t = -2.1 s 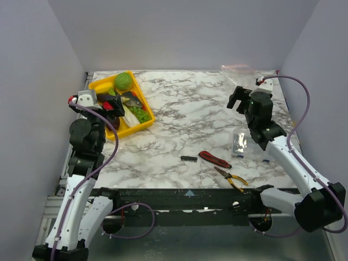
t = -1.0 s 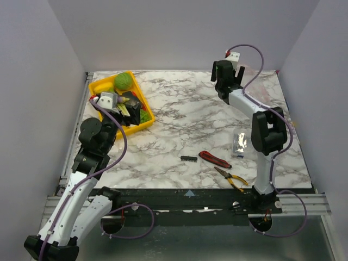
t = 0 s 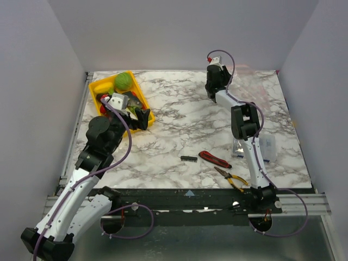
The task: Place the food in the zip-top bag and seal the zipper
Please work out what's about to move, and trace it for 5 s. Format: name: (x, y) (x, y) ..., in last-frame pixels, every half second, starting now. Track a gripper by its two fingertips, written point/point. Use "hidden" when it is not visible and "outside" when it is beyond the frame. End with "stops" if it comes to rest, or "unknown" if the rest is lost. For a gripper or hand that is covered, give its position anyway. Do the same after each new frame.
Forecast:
clear zip-top bag: (249, 90) (238, 96) (226, 103) (217, 113) (212, 114) (210, 116) (209, 117) (209, 118) (208, 118) (205, 115) (195, 103)
robot's left gripper: (128, 103)/(149, 109) (132, 104)/(153, 110) (143, 108)/(161, 112) (161, 108)/(168, 100) (170, 120)/(172, 110) (180, 123)/(182, 111) (181, 122)/(182, 113) (179, 122)/(181, 110) (178, 119)/(179, 110) (180, 113)/(180, 112) (171, 104)/(172, 104)
robot's right gripper: (227, 77)/(231, 77) (224, 84)/(224, 84) (207, 98)/(207, 98) (201, 111)/(201, 111) (201, 116)/(201, 116) (198, 118)/(198, 118) (199, 116)/(199, 116) (199, 116)/(199, 116) (198, 117)/(198, 117) (195, 118)/(195, 118) (192, 111)/(202, 111)

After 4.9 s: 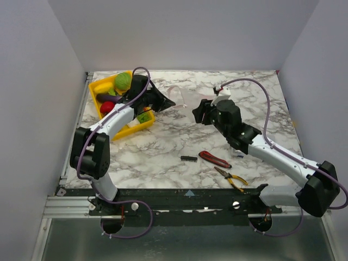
clear zip-top bag: (196, 103) (190, 102) (189, 107) (190, 109) (193, 109) (195, 109) (203, 108) (203, 109) (202, 110) (200, 110) (199, 111)
dark maroon fruit: hidden (111, 120) (111, 120) (111, 120) (111, 120) hidden (113, 123) (113, 123) (113, 123) (117, 119) (123, 113)
robot's left gripper: (174, 104)/(174, 104) (169, 100)/(169, 100) (164, 104)/(164, 104) (169, 106)/(169, 106) (170, 108)/(170, 108) (166, 108)/(174, 107) (128, 101)/(142, 95) (106, 111)/(123, 106) (104, 118)/(120, 114) (104, 121)/(119, 117) (106, 120)/(118, 116)
robot's right gripper: (193, 110)/(203, 109) (192, 108)/(208, 111) (184, 94)/(202, 96) (177, 106)/(191, 108) (189, 105)/(189, 105) (196, 108)/(196, 108) stops

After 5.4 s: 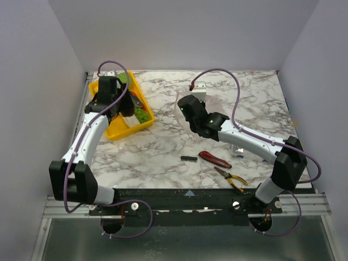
clear zip-top bag: (198, 112) (196, 113) (192, 114) (189, 116) (188, 116) (188, 116) (189, 116) stops
dark maroon fruit: (128, 109) (155, 110) (166, 114) (177, 119) hidden hidden hidden hidden hidden hidden hidden
red tomato: hidden hidden hidden (108, 109) (108, 109) hidden (108, 109) (109, 109) (109, 110) (109, 111) (126, 114)
purple eggplant: hidden hidden hidden (112, 98) (112, 98) (112, 98) (112, 98) (112, 98) (112, 99) (111, 100) (107, 104)
robot's left gripper: (119, 106)/(132, 102) (160, 118)/(166, 119) (169, 120)/(175, 116) (170, 119)/(177, 112) (158, 121)/(171, 116) (128, 120)/(144, 113) (112, 118)/(123, 105) (103, 112)/(111, 98) (104, 117)/(110, 103) (105, 114)/(109, 104) (105, 117)/(109, 107)
robot's right gripper: (192, 109)/(192, 109) (189, 109)/(189, 109) (187, 110)/(187, 110) (185, 109)/(185, 109) (185, 109)/(185, 109) (186, 109)/(186, 109) (188, 108)/(188, 108) (188, 110)/(188, 110) stops

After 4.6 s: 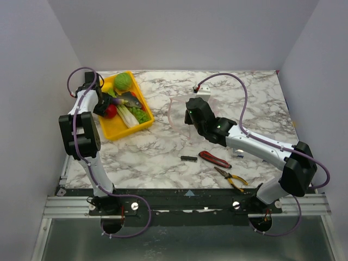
red tomato: (109, 111) (131, 115) (157, 118) (177, 124) (195, 128) (199, 129) stops
purple eggplant: (110, 101) (106, 105) (103, 109) (102, 110) (102, 110) hidden hidden hidden hidden (102, 110) (102, 110)
robot's left gripper: (105, 114)/(109, 105) (107, 117)/(111, 107) (149, 117)/(156, 113) (170, 123)/(176, 121) (171, 122)/(181, 118) (157, 117)/(170, 117) (126, 120)/(138, 111) (122, 114)/(133, 103) (130, 116)/(139, 109) (134, 119)/(142, 112) (135, 119)/(142, 112)

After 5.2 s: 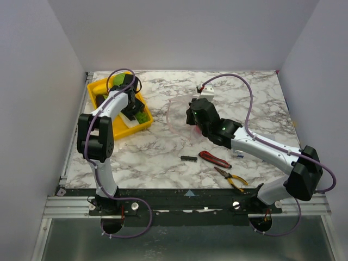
green grapes: (139, 116) (140, 116) (140, 117) (139, 122) (137, 128) (137, 128) (137, 127) (137, 124) (159, 124) (177, 125) (179, 128)
green cabbage: (122, 82) (122, 82) (122, 83) (125, 87) (128, 91) stops
yellow tray: (120, 106) (120, 106) (120, 106) (120, 110) (120, 113) stops
robot's left gripper: (135, 119)/(141, 113) (137, 120)/(142, 114) (137, 121)/(141, 115) (135, 126)/(136, 125) (130, 136)/(135, 130) (132, 134)/(141, 126) (137, 132)/(138, 132) (130, 123)/(131, 122) (150, 116)/(150, 116) (170, 126)/(170, 126) (176, 116)/(177, 116)

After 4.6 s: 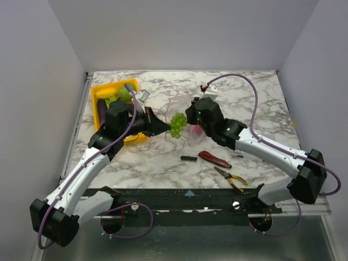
green grapes: (177, 125) (179, 128) (187, 132) (188, 133) (189, 133) (188, 133) (188, 134) (188, 133) (189, 132) stops
green cabbage: (128, 91) (128, 91) (128, 91) (128, 91) (128, 91) (128, 91) (129, 92) (133, 97) (137, 102) (163, 126) (172, 127)
robot's left gripper: (170, 126)/(171, 126) (176, 116)/(178, 116) (164, 115)/(173, 113) (128, 117)/(140, 112) (118, 108)/(125, 93) (117, 97)/(119, 81) (123, 100)/(123, 85) (125, 96)/(124, 91) (129, 104)/(130, 98) (156, 122)/(159, 121) (166, 125)/(170, 124)

